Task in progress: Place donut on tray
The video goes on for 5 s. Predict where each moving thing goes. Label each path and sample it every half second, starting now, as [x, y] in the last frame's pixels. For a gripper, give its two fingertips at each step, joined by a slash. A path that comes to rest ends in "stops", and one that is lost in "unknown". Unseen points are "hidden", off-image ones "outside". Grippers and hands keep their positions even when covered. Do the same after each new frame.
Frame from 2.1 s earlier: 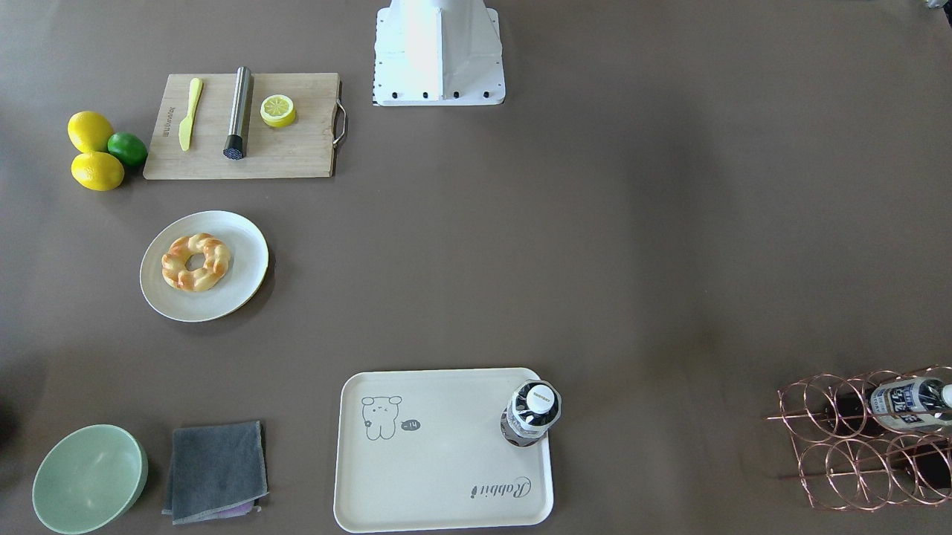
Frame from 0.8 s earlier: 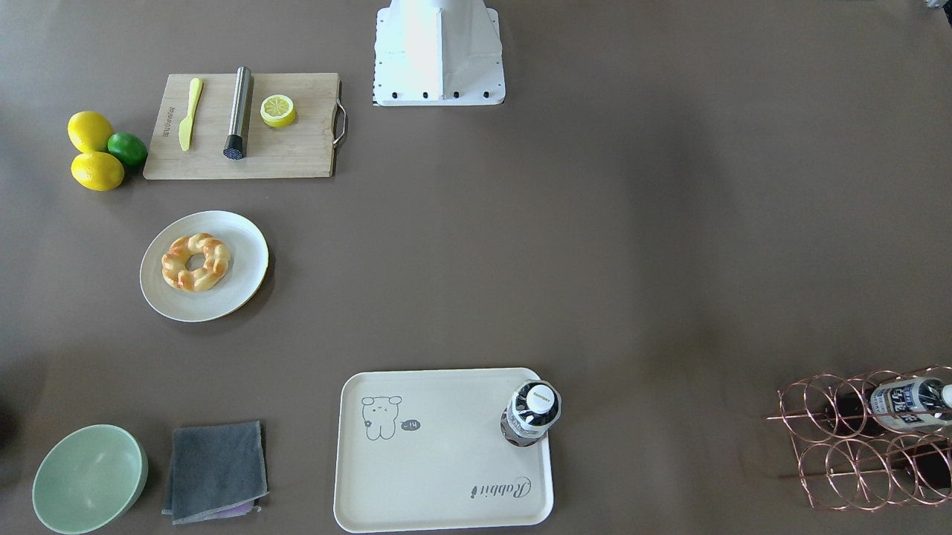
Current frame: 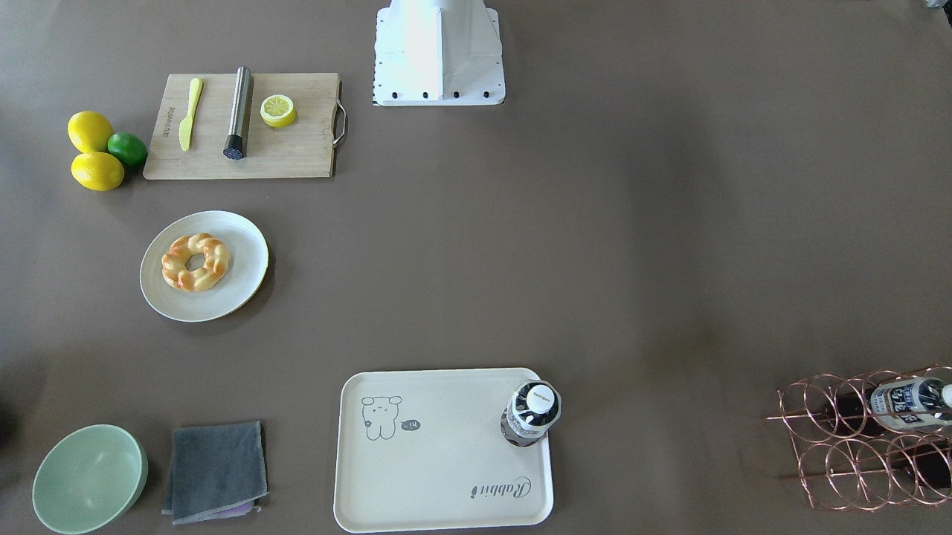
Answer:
black robot gripper: outside outside outside outside outside outside outside [109, 253]/[59, 259] [123, 254]/[75, 260] [146, 255]/[99, 262] [156, 256]/[116, 263]

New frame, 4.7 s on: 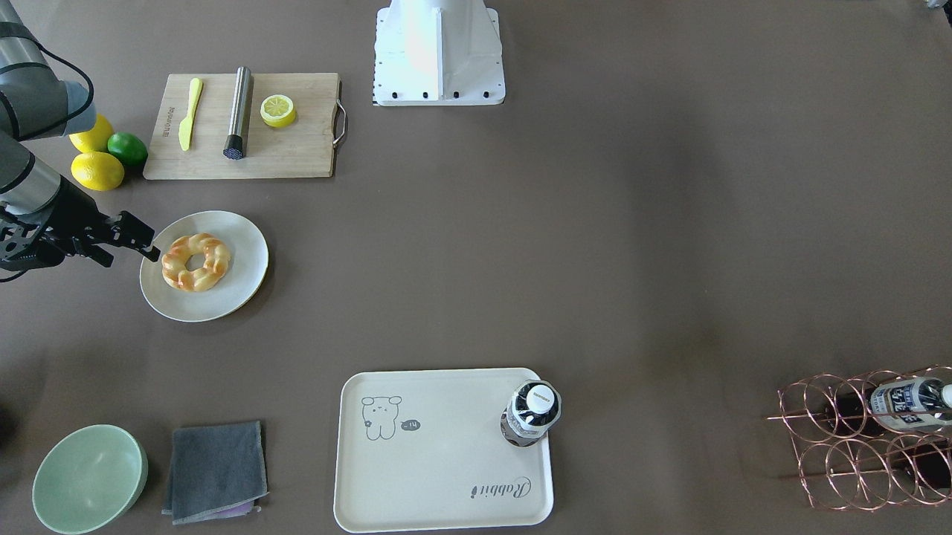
white round plate: [204, 266] [204, 266] [204, 266] [204, 266] [207, 266] [214, 281] [221, 296] [256, 330] [330, 388] [399, 443] [410, 444]
golden twisted donut: [195, 262] [195, 262] [195, 262] [195, 262] [198, 263] [204, 276] [211, 290] [246, 321] [319, 376] [387, 428] [397, 430]
black robot gripper: [156, 256]/[110, 263] [155, 257]/[121, 263] [154, 258]/[133, 263] [156, 262]/[148, 265] [159, 267]/[154, 270] [162, 277]/[157, 281] [166, 288]/[160, 292] [201, 314]/[194, 319] [276, 361]/[269, 366] [347, 404]/[340, 410] [360, 405]/[353, 412]

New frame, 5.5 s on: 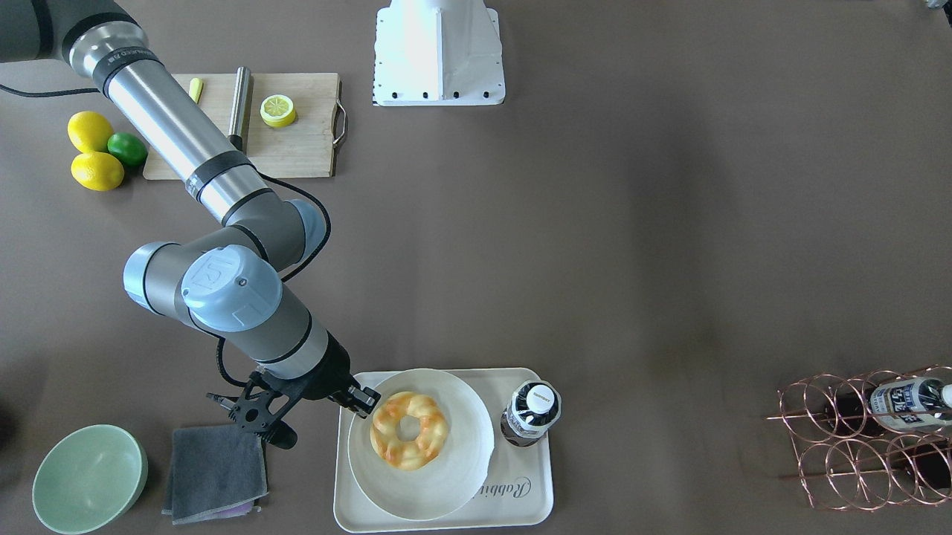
black robot gripper: [373, 406]/[366, 413] [377, 409]/[365, 413] [380, 411]/[365, 413] [391, 411]/[359, 406] [377, 391]/[332, 382] [309, 331]/[261, 322] [160, 253]/[109, 257] outside outside outside outside

